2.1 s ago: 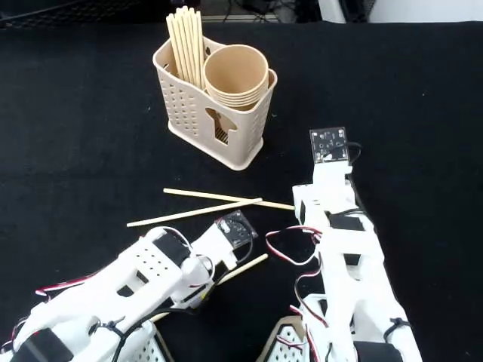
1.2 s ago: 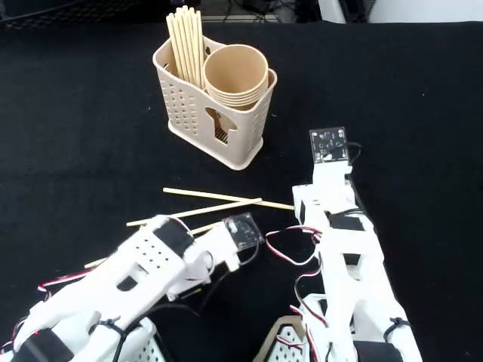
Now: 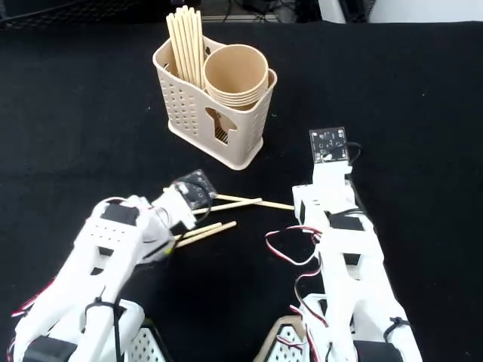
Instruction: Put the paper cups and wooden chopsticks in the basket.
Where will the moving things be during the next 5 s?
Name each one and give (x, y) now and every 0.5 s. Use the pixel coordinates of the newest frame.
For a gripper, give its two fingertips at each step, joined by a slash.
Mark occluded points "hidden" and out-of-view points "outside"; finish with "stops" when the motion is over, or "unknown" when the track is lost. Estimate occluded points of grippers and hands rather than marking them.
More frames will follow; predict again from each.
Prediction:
wooden chopstick: (168, 247) (168, 247) (165, 250) (168, 250) (170, 251) (170, 253) (167, 254) (164, 255) (171, 238) (146, 163) (127, 63)
wooden chopstick: (153, 245) (153, 245) (155, 247) (157, 250) (158, 252) (157, 253) (156, 255) (155, 256) (162, 238) (140, 166) (124, 66)
left gripper: (151, 234)/(169, 252) (148, 235)/(163, 253) (148, 243)/(155, 261) (153, 246)/(161, 263) (156, 248)/(166, 266) (155, 249)/(166, 267) (155, 249)/(164, 266) (154, 250)/(162, 264) (152, 243)/(157, 251) (139, 164)/(146, 167) (118, 55)/(134, 51)

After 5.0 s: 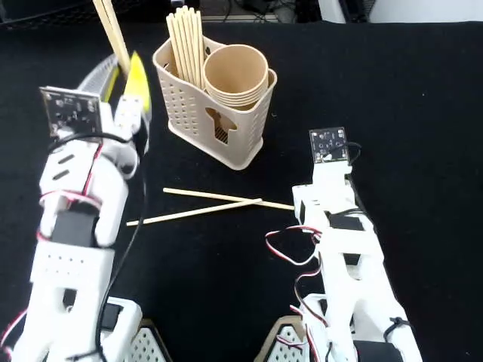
wooden chopstick: (127, 63) hidden (164, 50) (172, 65) (177, 73) stops
wooden chopstick: (124, 66) hidden (162, 53) (168, 67) (171, 75) stops
left gripper: (118, 55)/(134, 51) (133, 0)/(146, 0) (151, 32)/(163, 29) (159, 48)/(174, 47) (159, 51)/(178, 54) (122, 60)/(143, 54) (154, 188)/(174, 200) (176, 210)/(194, 226) (184, 210)/(198, 230) (192, 208)/(202, 226) (195, 199)/(205, 207)
right gripper: (315, 198)/(326, 197) (315, 198)/(326, 197) (315, 198)/(326, 197) (315, 198)/(326, 197) (315, 198)/(326, 197) (315, 198)/(326, 198) (315, 199)/(326, 198) (315, 199)/(326, 198) (318, 200)/(329, 199) (343, 199)/(354, 200) (340, 207)/(351, 208)

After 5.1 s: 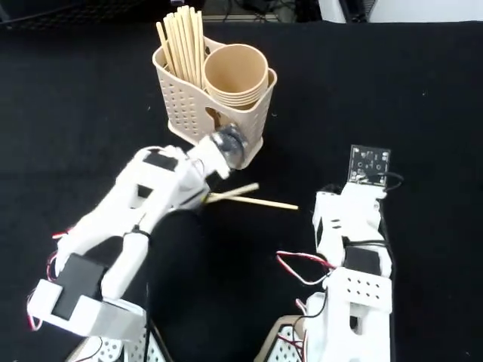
wooden chopstick: (193, 204) (192, 210) (191, 219) (191, 227) (192, 228) (192, 228) (191, 232) (185, 233) (186, 233) (187, 235) (188, 238)
wooden chopstick: (231, 198) (230, 206) (228, 214) (226, 220) (226, 222) (226, 222) (228, 223) (227, 218) (226, 221) stops
left gripper: (195, 196)/(205, 202) (190, 197)/(198, 203) (184, 204)/(191, 210) (180, 217)/(189, 227) (181, 222)/(193, 240) (185, 222)/(197, 244) (192, 224)/(203, 242) (190, 225)/(199, 241) (191, 226)/(201, 240) (191, 229)/(202, 246) (190, 233)/(202, 254)
right gripper: (338, 209)/(349, 210) (338, 209)/(348, 210) (337, 210)/(348, 210) (336, 212)/(346, 213) (333, 215)/(344, 216) (333, 216)/(343, 217) (333, 216)/(343, 217) (330, 216)/(340, 217) stops

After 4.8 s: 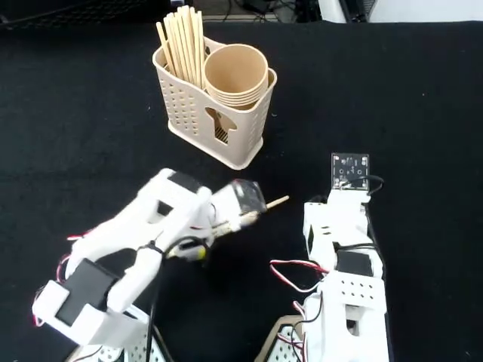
wooden chopstick: (189, 238) (188, 238) (190, 240) (199, 233) (172, 221) (160, 179) (157, 87) (163, 59) (162, 45) (161, 48) (170, 61)
wooden chopstick: (226, 225) (226, 224) (229, 226) (235, 221) (203, 203) (193, 153) (153, 60) (159, 33) (155, 22) (151, 27) (161, 39)
left gripper: (190, 233)/(202, 255) (191, 232)/(202, 252) (191, 235)/(199, 250) (190, 237)/(194, 246) (168, 224)/(172, 232) (159, 179)/(166, 184) (148, 70)/(162, 72) (154, 34)/(167, 37) (151, 20)/(163, 20) (149, 31)/(161, 29) (161, 44)/(173, 46)
right gripper: (326, 216)/(337, 216) (326, 216)/(337, 216) (326, 216)/(337, 216) (326, 216)/(337, 216) (340, 216)/(350, 218) (344, 215)/(355, 217) (340, 214)/(350, 216) (335, 215)/(346, 216) stops

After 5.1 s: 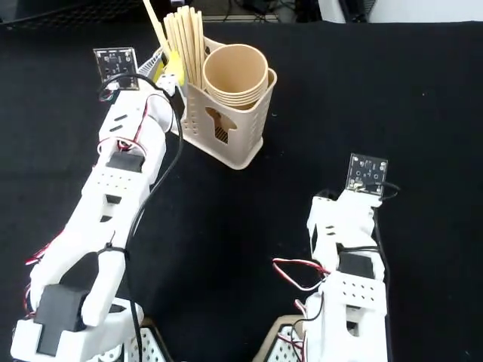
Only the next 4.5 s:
wooden chopstick: (171, 65) (173, 77) stops
wooden chopstick: (163, 42) (176, 72) stops
left gripper: (163, 47)/(175, 50) (160, 51)/(180, 50) (130, 95)/(146, 94) (107, 171)/(119, 170) (102, 218)/(112, 218) (106, 232)/(117, 234) (110, 238)/(121, 241) (110, 238)/(121, 241) (111, 239)/(123, 242) (112, 239)/(125, 244)
right gripper: (333, 215)/(343, 216) (333, 215)/(343, 216) (333, 215)/(343, 216) (317, 219)/(328, 220) (300, 226)/(310, 225) (291, 232)/(302, 230) (294, 238)/(304, 236) (308, 247)/(318, 247) (316, 251)/(327, 251) (316, 251)/(327, 251)

